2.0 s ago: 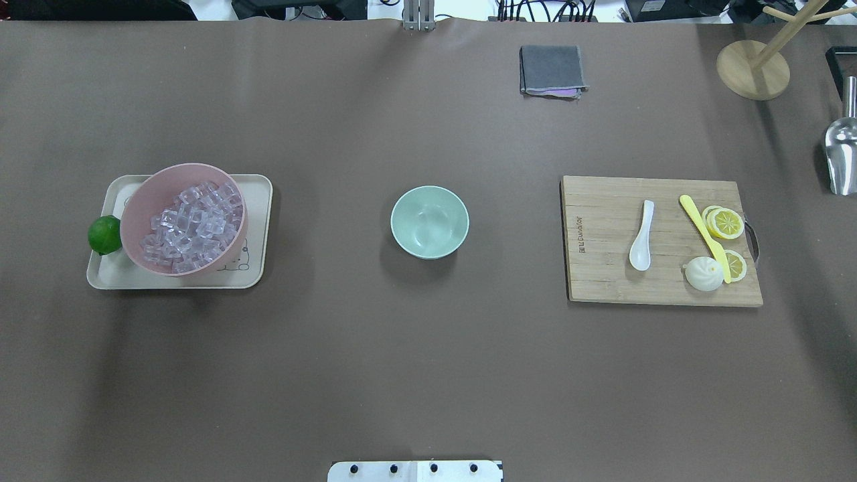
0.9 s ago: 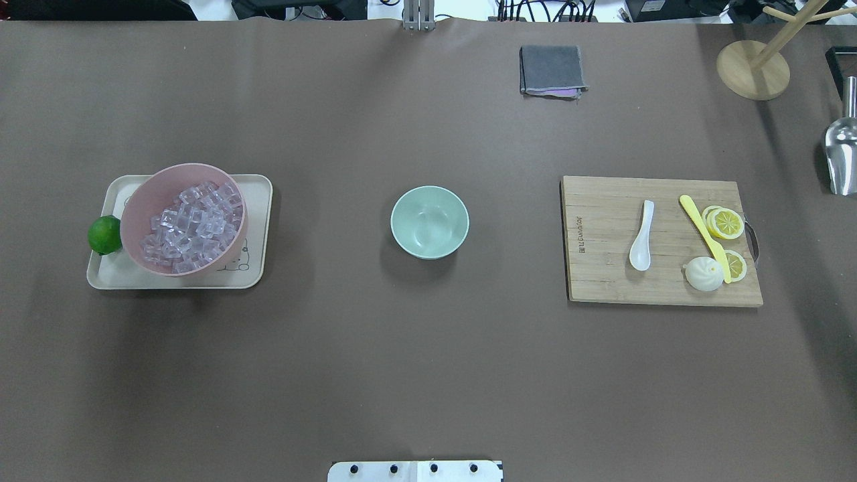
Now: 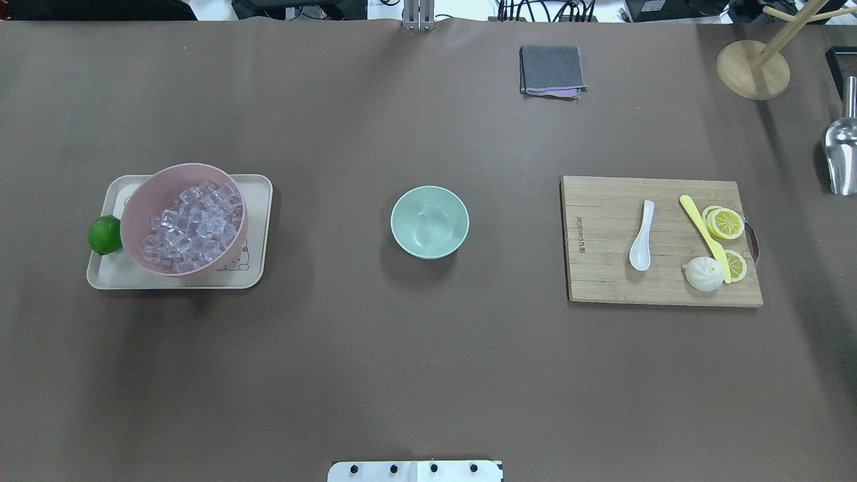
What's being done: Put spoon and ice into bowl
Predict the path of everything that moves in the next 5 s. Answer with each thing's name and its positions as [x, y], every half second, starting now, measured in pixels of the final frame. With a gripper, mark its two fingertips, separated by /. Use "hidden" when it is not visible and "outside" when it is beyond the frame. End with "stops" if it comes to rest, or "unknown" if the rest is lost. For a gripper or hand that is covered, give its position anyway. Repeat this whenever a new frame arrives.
white ceramic spoon: [643, 238] [643, 238] [643, 238] [643, 238] [643, 238] [643, 238] [643, 238] [630, 233] [594, 220] [559, 207] [523, 204]
robot's left gripper: outside outside outside outside [6, 93]/[52, 105] [53, 93]/[98, 107] [67, 99]/[113, 112] [70, 101]/[116, 113] [76, 97]/[120, 111] [113, 108]/[146, 131] [132, 141]/[151, 168]
robot's right gripper: outside outside outside [780, 170]/[822, 170] [690, 178]/[735, 179] [631, 198]/[674, 203] [632, 216]/[660, 221] [635, 222]/[656, 226] [635, 222]/[644, 223] [583, 193]/[591, 197] [518, 168]/[525, 173]

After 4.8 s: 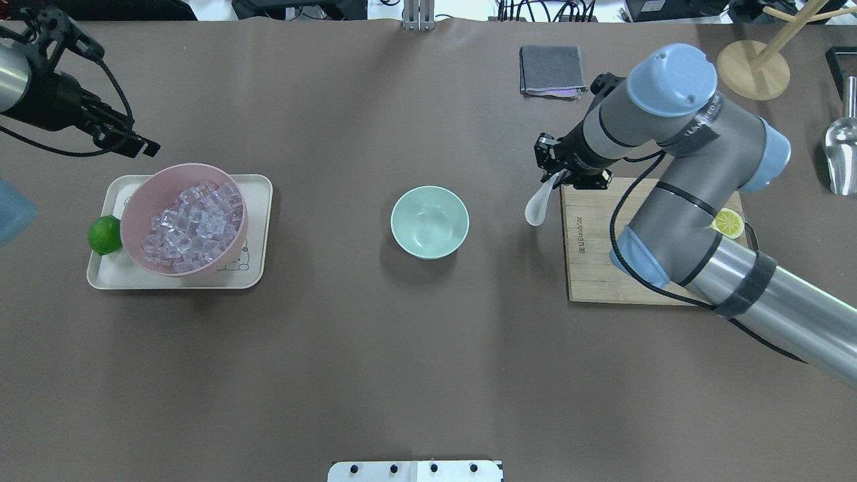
white ceramic spoon: [541, 201] [505, 206] [469, 212] [437, 217] stops
clear ice cube: [158, 222] [158, 222] [158, 222] [158, 222] [158, 222] [158, 222] [167, 221] [174, 214] [226, 202] [335, 208] [407, 234]
robot's left gripper: [130, 124]/[155, 150] [132, 153]/[147, 184] [133, 177]/[143, 210] [152, 196]/[160, 228] [162, 206]/[167, 235] [161, 209]/[164, 238] [168, 212]/[170, 231] [169, 215]/[171, 228] [211, 181]/[216, 194] [329, 200]/[337, 210] [417, 209]/[430, 221]
robot's right gripper: [548, 179]/[555, 184] [497, 164]/[504, 170] [466, 177]/[472, 183] [455, 177]/[470, 192] [455, 159]/[491, 195] [473, 157]/[512, 195] [483, 159]/[522, 198] [485, 160]/[524, 198] [513, 163]/[556, 199] [583, 156]/[632, 186] [662, 153]/[716, 174]

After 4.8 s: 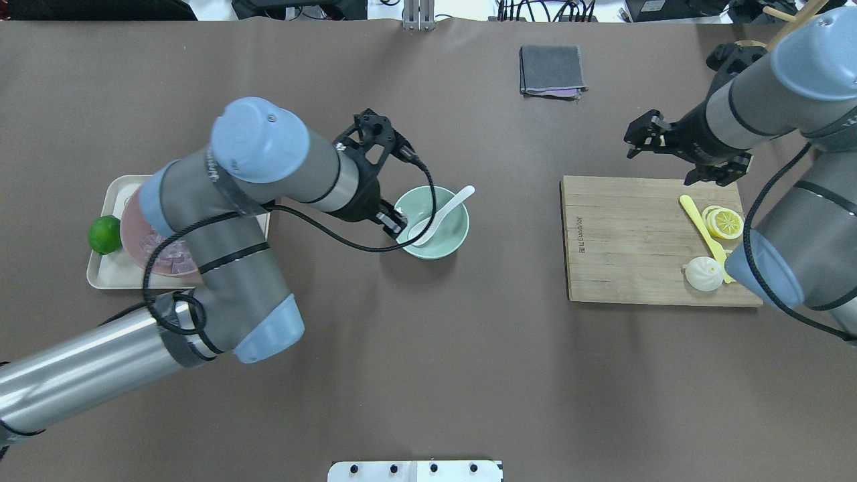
clear ice cube: [404, 232] [411, 236] [417, 240] stops
robot's left gripper: [387, 212]/[397, 222] [413, 204]/[441, 228] [348, 172]/[392, 203] [174, 146]/[227, 162] outside/[53, 145] outside outside outside outside outside outside
robot's right gripper: [630, 154]/[681, 179] [674, 153]/[729, 174] [697, 157]/[753, 175] [747, 152]/[805, 163] [799, 140]/[856, 146] [848, 136]/outside outside outside outside outside outside

